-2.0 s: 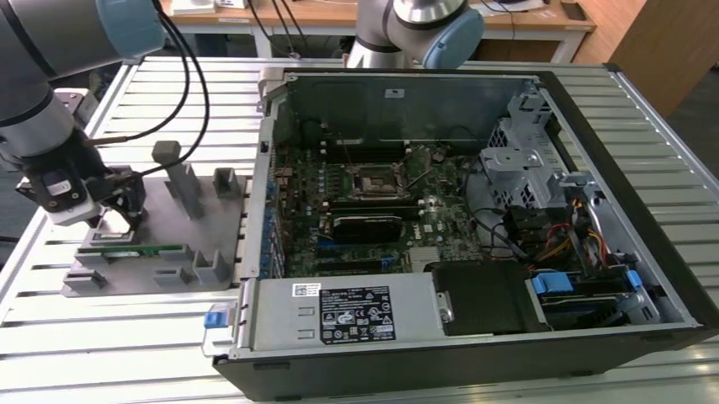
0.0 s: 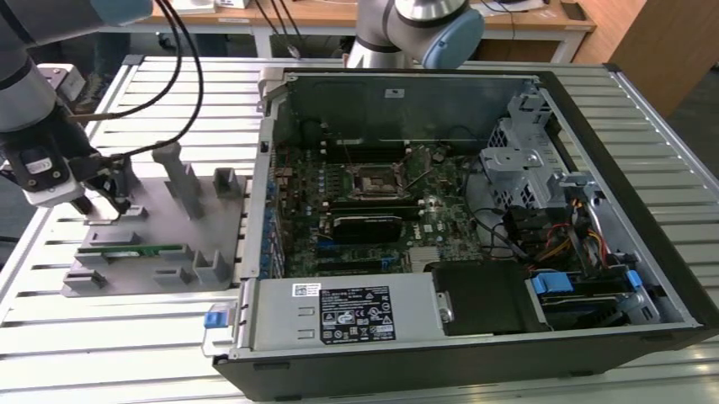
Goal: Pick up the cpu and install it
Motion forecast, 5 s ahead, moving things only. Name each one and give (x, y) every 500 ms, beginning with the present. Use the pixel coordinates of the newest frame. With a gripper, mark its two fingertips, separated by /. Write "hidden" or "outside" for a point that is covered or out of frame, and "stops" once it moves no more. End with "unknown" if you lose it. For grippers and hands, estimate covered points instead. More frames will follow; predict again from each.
square silver CPU: (103, 212) (95, 204) (87, 197) (81, 190) (75, 182) (68, 173) (60, 162) (50, 149) (38, 135) (25, 120) (26, 114)
gripper: (122, 212)/(90, 213) (116, 203)/(82, 204) (110, 195)/(76, 195) (105, 188)/(70, 188) (100, 180)/(64, 180) (94, 172)/(57, 172) (87, 161)/(49, 161) (79, 150)/(39, 150) (70, 137)/(28, 136) (59, 121)/(16, 121) (47, 104)/(2, 104)

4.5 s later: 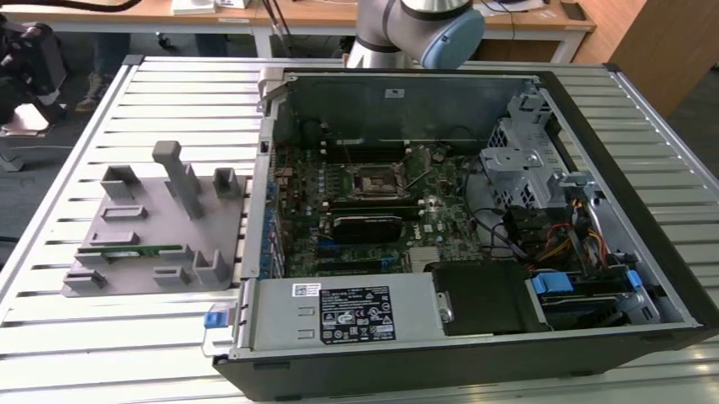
square silver CPU: (25, 120) (26, 114) (28, 108) (30, 101) (46, 99) (71, 99) (97, 99) (121, 99) (145, 99) (169, 99) (191, 98)
gripper: (59, 121)/(16, 121) (47, 104)/(2, 104) (43, 100)/outside (60, 100)/(15, 99) (84, 100)/(39, 100) (107, 101)/(63, 100) (130, 101)/(87, 101) (154, 101)/(111, 101) (177, 101)/(134, 101) (199, 101)/(157, 100) (221, 100)/(179, 100)

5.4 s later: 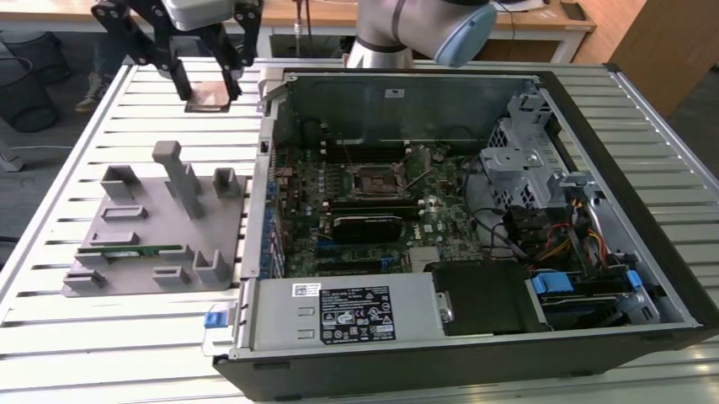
square silver CPU: (208, 97) (225, 94) (244, 93) (263, 91) (282, 90) (301, 89) (321, 89) (342, 89) (358, 89) (373, 89) (388, 90)
gripper: (236, 99)/(195, 99) (252, 97)/(212, 96) (268, 95)/(228, 94) (285, 93)/(245, 93) (304, 93)/(265, 92) (324, 93)/(286, 92) (344, 93)/(306, 92) (363, 93)/(326, 92) (382, 93)/(345, 92) (401, 93)/(365, 93) (412, 94)/(376, 93)

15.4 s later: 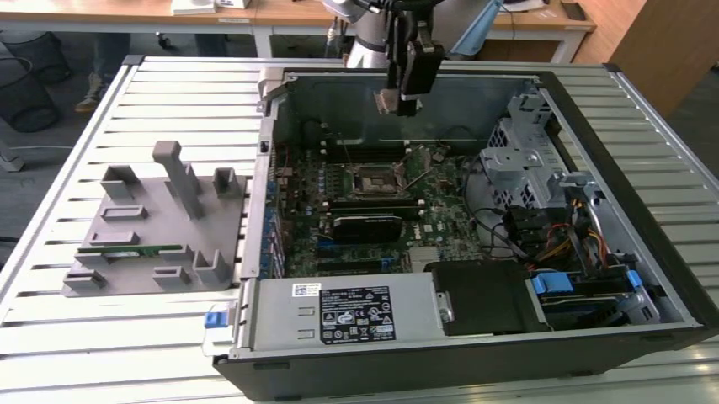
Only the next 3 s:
square silver CPU: (398, 101) (397, 102) (394, 105) (393, 107) (392, 110) (391, 114) (390, 118)
gripper: (404, 117)/(396, 95) (400, 117)/(393, 96) (397, 120)/(391, 99) (397, 124)/(391, 104) (396, 126)/(390, 105) (394, 130)/(389, 110) (393, 134)/(388, 113)

